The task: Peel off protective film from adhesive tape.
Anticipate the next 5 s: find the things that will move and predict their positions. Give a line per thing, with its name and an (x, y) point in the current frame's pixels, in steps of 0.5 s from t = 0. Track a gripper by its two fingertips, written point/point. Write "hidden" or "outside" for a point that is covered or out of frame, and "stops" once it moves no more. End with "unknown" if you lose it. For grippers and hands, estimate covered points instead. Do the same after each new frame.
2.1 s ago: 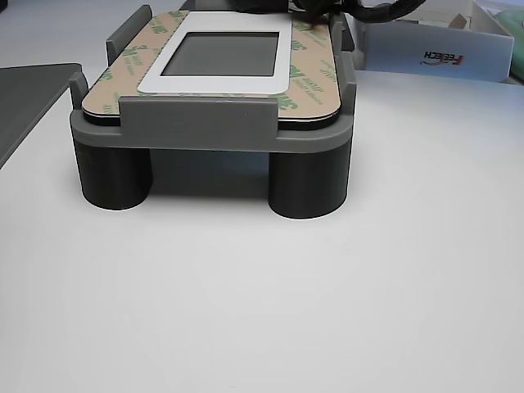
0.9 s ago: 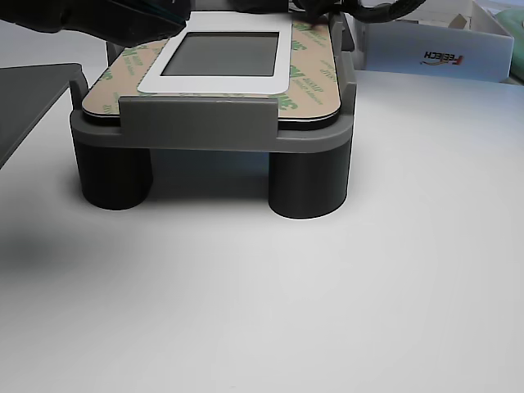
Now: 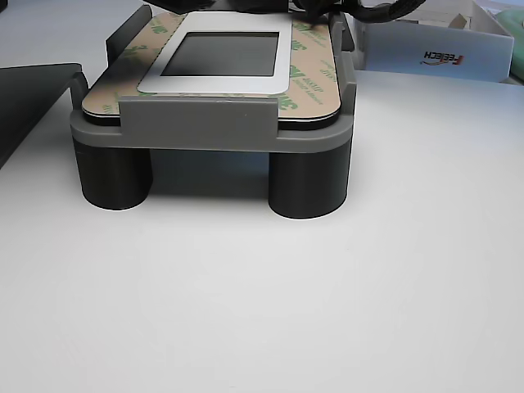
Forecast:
left gripper: (205, 6)/(213, 0) (208, 12)/(217, 4) (211, 18)/(219, 8) (209, 23)/(216, 13) (210, 25)/(218, 16) (211, 23)/(219, 15) (213, 20)/(221, 13) (212, 22)/(220, 14) stops

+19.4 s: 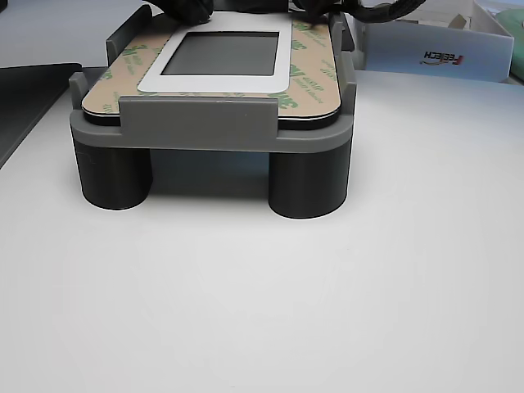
left gripper: (204, 22)/(212, 13) (201, 20)/(209, 11) (198, 18)/(206, 9) (195, 16)/(203, 7) (192, 16)/(200, 7) (189, 22)/(197, 13) (192, 22)/(201, 13) (195, 23)/(203, 14) stops

